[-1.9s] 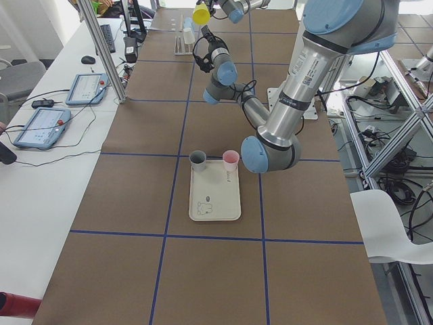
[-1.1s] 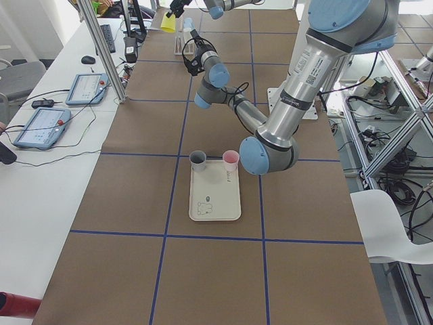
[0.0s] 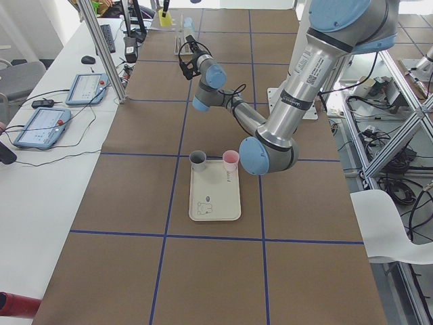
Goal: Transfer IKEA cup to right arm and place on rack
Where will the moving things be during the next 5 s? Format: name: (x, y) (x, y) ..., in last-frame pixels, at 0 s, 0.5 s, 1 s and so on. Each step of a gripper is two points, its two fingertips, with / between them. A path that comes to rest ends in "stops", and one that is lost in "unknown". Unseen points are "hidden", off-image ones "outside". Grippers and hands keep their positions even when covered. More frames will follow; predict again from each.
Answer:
yellow cup: (165, 18) (168, 21) (171, 25) (172, 31) (173, 34) stops
robot's left gripper: (196, 55)/(189, 39) (196, 56)/(189, 40) (196, 56)/(189, 40) (196, 56)/(189, 40) (195, 63)/(190, 45) (189, 98)/(189, 79) (197, 141)/(201, 125) (212, 164)/(215, 147) (229, 170)/(230, 153) (232, 171)/(233, 156) (232, 170)/(232, 163)
robot's right gripper: (165, 18)/(165, 15) (167, 21)/(168, 17) (170, 25)/(170, 21) (172, 28)/(172, 24) (170, 27)/(171, 22) (166, 23)/(169, 20) (169, 24)/(172, 21) (172, 23)/(175, 22) stops

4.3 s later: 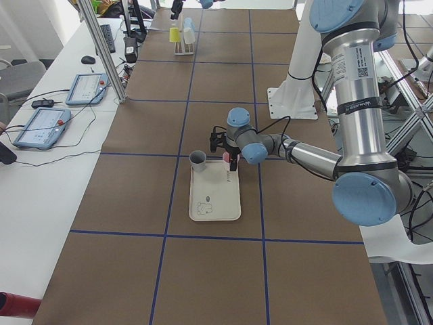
pink cup: (231, 160) (231, 160) (232, 160) (226, 134) (220, 108) (215, 83) (210, 65) (207, 49) (207, 39) (211, 35) (215, 31)
robot's left gripper: (232, 170)/(232, 154) (232, 171)/(232, 160) (233, 167)/(233, 167) (225, 158)/(225, 157) (212, 125)/(212, 124) (214, 86)/(214, 86) (212, 57)/(212, 57) (208, 49)/(208, 49) (210, 47)/(210, 46) (212, 41)/(212, 40) (218, 38)/(218, 38)
robot's right gripper: (173, 20)/(176, 20) (173, 20)/(176, 20) (173, 21)/(177, 20) (173, 20)/(177, 20) (176, 17)/(181, 20) (183, 13)/(190, 19) (191, 12)/(199, 20) (198, 13)/(207, 24) (204, 17)/(212, 30) (209, 16)/(216, 32) (212, 17)/(219, 33)

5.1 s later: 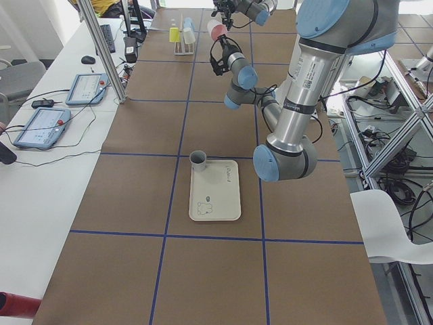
pink cup: (216, 30) (220, 28) (224, 26) (226, 24) (226, 24) (226, 24) (226, 24) (226, 24) (224, 23) (220, 21) (216, 20)
robot's left gripper: (220, 37)/(220, 37) (227, 35)/(226, 35) (229, 33)/(229, 33) (229, 33)/(229, 33) (229, 33)/(229, 33) (229, 33)/(229, 32) (228, 33)/(228, 32) (228, 32)/(228, 32) (228, 32)/(228, 31) (229, 36)/(226, 28) (229, 43)/(225, 26)
robot's right gripper: (213, 17)/(220, 33) (215, 17)/(222, 33) (215, 17)/(222, 33) (216, 16)/(222, 32) (216, 16)/(223, 32) (216, 17)/(223, 32) (216, 16)/(223, 32) (216, 16)/(223, 32) (217, 20)/(221, 31) (216, 19)/(221, 31) (207, 14)/(212, 25)

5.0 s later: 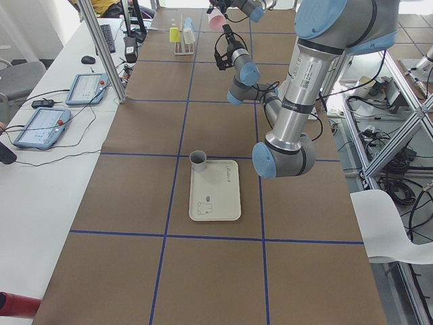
pink cup: (216, 20) (196, 15) (176, 11) (172, 12) (172, 14) (171, 16) (173, 20) (174, 23) (175, 26) stops
robot's left gripper: (229, 42)/(225, 26) (227, 45)/(223, 29) (227, 47)/(222, 30) (225, 49)/(220, 33) stops
robot's right gripper: (208, 14)/(213, 26) (180, 10)/(184, 17) (166, 8)/(168, 7) (168, 9)/(168, 4) (167, 11)/(167, 6) (167, 16)/(167, 11) (169, 19)/(169, 14) (170, 22)/(170, 17) (171, 24)/(171, 19) stops

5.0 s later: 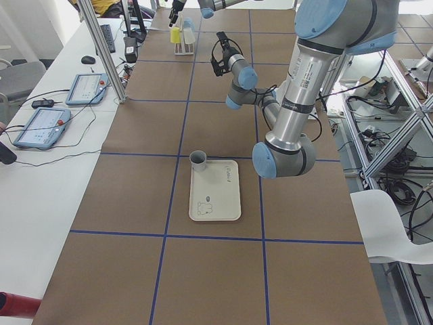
grey cup: (198, 161) (198, 161) (198, 161) (198, 161) (198, 161) (198, 161) (197, 162) (197, 163) (197, 152) (197, 116) (197, 80)
robot's left gripper: (223, 50)/(219, 34) (217, 55)/(214, 38) (200, 86)/(202, 67) (185, 126)/(191, 110) (188, 156)/(196, 140) (191, 173)/(198, 157) (193, 173)/(198, 157) (190, 173)/(195, 161) (195, 164)/(195, 163) (189, 137)/(189, 136) (191, 88)/(191, 87)
robot's right gripper: (170, 27)/(170, 20) (167, 29)/(168, 23) (169, 29)/(171, 26) (173, 31)/(175, 28) (175, 34)/(177, 31) (176, 36)/(177, 32) (176, 35)/(178, 32) (176, 36)/(178, 33) (176, 36)/(178, 33) (176, 37)/(178, 34) (178, 44)/(181, 43)

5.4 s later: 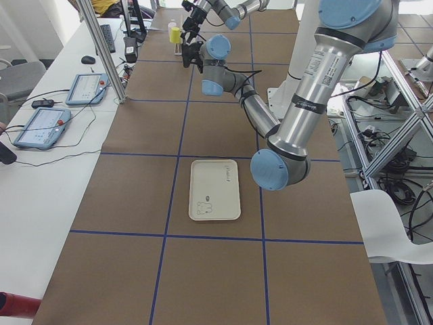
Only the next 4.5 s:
grey cup: (197, 51) (200, 37) (202, 22) (203, 15) (203, 13) (202, 11) (202, 11) (201, 11) (196, 7) (191, 4)
robot's left gripper: (199, 56)/(198, 55) (203, 35)/(203, 34) (206, 27)/(205, 26) (206, 21)/(206, 20) (206, 19)/(205, 18) (205, 17)/(205, 16) (205, 16)/(205, 15) (205, 16)/(204, 15) (207, 25)/(200, 11) (206, 32)/(198, 16)
robot's right gripper: (184, 35)/(190, 41) (191, 4)/(198, 21) outside/(200, 14) outside/(201, 15) outside/(202, 15) outside/(203, 16) outside/(203, 16) (200, 0)/(204, 15) (200, 0)/(204, 14) outside/(195, 5)

